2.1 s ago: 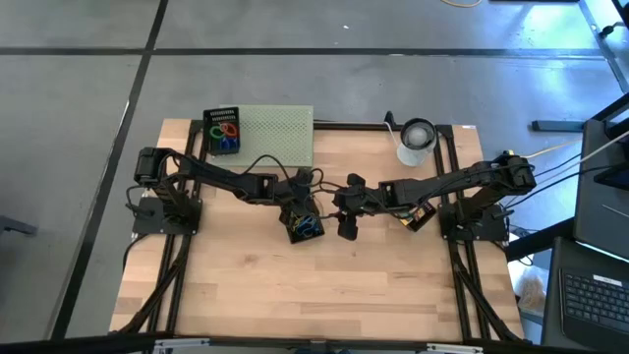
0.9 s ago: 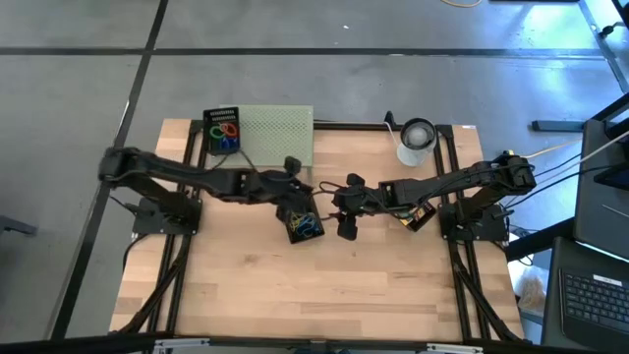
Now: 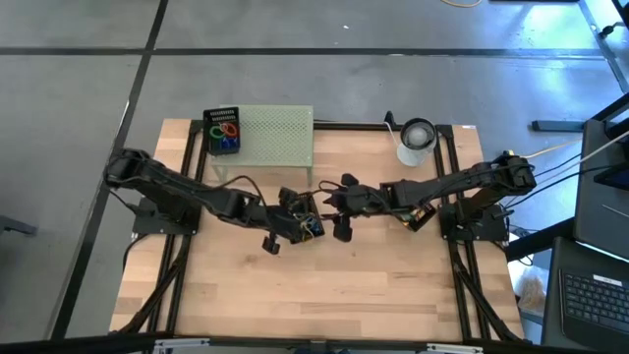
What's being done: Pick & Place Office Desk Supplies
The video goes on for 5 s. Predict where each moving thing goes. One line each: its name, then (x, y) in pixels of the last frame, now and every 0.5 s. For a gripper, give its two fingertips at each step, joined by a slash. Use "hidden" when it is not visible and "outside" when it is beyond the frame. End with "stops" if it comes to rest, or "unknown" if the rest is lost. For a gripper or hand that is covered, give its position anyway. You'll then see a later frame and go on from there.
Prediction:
black basket with yellow and blue clips: (303, 217) (303, 217) (303, 217) (303, 217) (302, 218) (309, 222) (309, 220) (301, 216) (294, 211) (292, 208) (289, 190)
robot's left gripper: (301, 223)/(301, 223) (298, 215)/(298, 215) (297, 203)/(296, 212) (301, 226)/(300, 238) (302, 241)/(301, 252) (302, 242)/(301, 248) (297, 244)/(297, 245) (287, 235)/(287, 235) (281, 231)/(281, 231) (280, 230)/(280, 230) (279, 221)/(279, 221)
robot's right gripper: (322, 215)/(324, 202) (320, 217)/(322, 205) (319, 217)/(321, 205) (319, 212)/(322, 200) (321, 201)/(326, 189) (325, 194)/(332, 183) (320, 220)/(322, 207) (319, 229)/(320, 215) stops

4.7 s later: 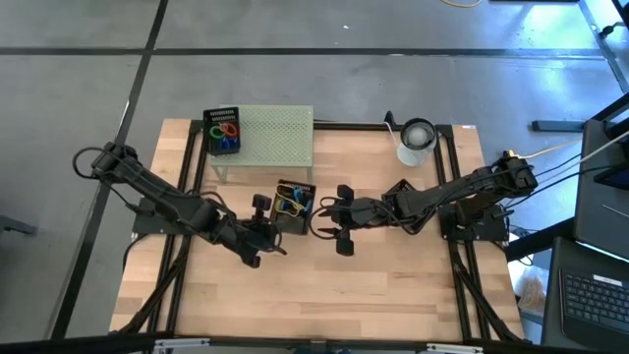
black basket with yellow and blue clips: (293, 206) (286, 179) (265, 142) (263, 132) stops
black basket with yellow packets: (410, 206) (410, 206) (410, 206) (410, 206) (410, 206) (410, 206) (410, 206) (410, 206) (410, 206) (409, 206) (394, 208)
robot's left gripper: (281, 229)/(281, 230) (275, 206)/(275, 206) (254, 164)/(254, 165) (258, 153)/(258, 153) (254, 150)/(254, 151) (250, 143)/(251, 149) (248, 138)/(249, 149) (261, 157)/(261, 168) (271, 182)/(270, 194) (276, 194)/(274, 205) (275, 195)/(274, 206)
robot's right gripper: (319, 229)/(319, 216) (318, 229)/(319, 216) (318, 229)/(319, 216) (318, 229)/(318, 216) (318, 229)/(318, 216) (318, 229)/(319, 215) (317, 221)/(319, 208) (372, 217)/(375, 205) (414, 239)/(413, 227) (428, 234)/(425, 223) (416, 231)/(416, 230)

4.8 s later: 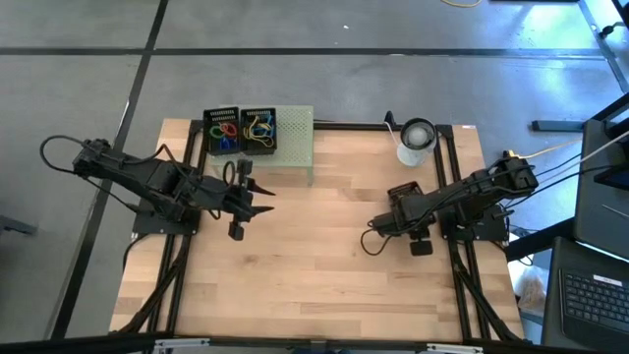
black basket with yellow packets: (409, 206) (371, 210) (338, 213) (327, 215) (327, 215) (327, 215) (327, 215) (327, 216) (327, 217) (334, 223) (336, 207)
robot's left gripper: (276, 195)/(274, 207) (275, 195)/(274, 206) (274, 199)/(273, 209) (273, 202)/(272, 213) (271, 201)/(270, 214) (289, 211)/(287, 225) (318, 220)/(316, 236) (323, 233)/(320, 246) (322, 238)/(321, 244) (320, 244)/(320, 244) (325, 230)/(325, 230)
robot's right gripper: (422, 233)/(421, 227) (389, 230)/(389, 229) (340, 236)/(340, 235) (328, 241)/(328, 236) (342, 232)/(341, 218) (367, 225)/(367, 211) (372, 224)/(375, 211) stops

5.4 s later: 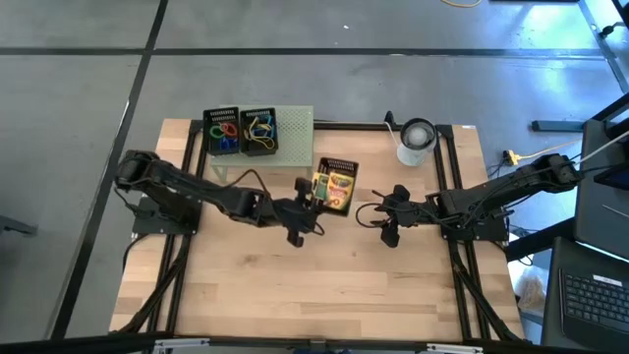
black basket with yellow packets: (334, 187) (317, 158) (305, 142) (305, 140) (299, 135) stops
robot's left gripper: (325, 211)/(325, 211) (310, 184)/(310, 184) (299, 165)/(299, 166) (297, 163)/(297, 163) (294, 155)/(294, 157) (291, 153)/(292, 157) (290, 150)/(291, 159) (261, 146)/(264, 156) (254, 181)/(256, 190) (247, 185)/(248, 194) (244, 185)/(245, 194)

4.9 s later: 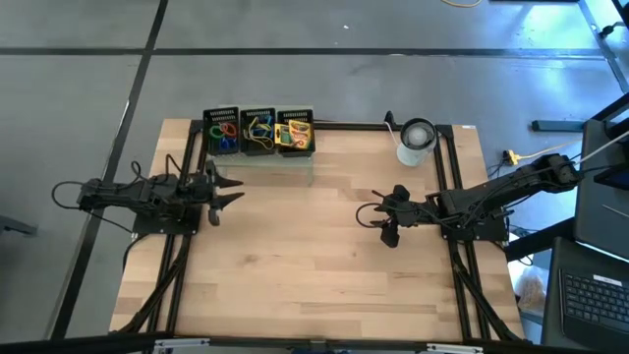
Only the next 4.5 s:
robot's right gripper: (371, 222)/(375, 210) (371, 222)/(375, 210) (370, 222)/(374, 210) (370, 222)/(374, 210) (372, 223)/(375, 211) (378, 202)/(378, 187) (391, 188)/(392, 173) (400, 190)/(400, 175) stops

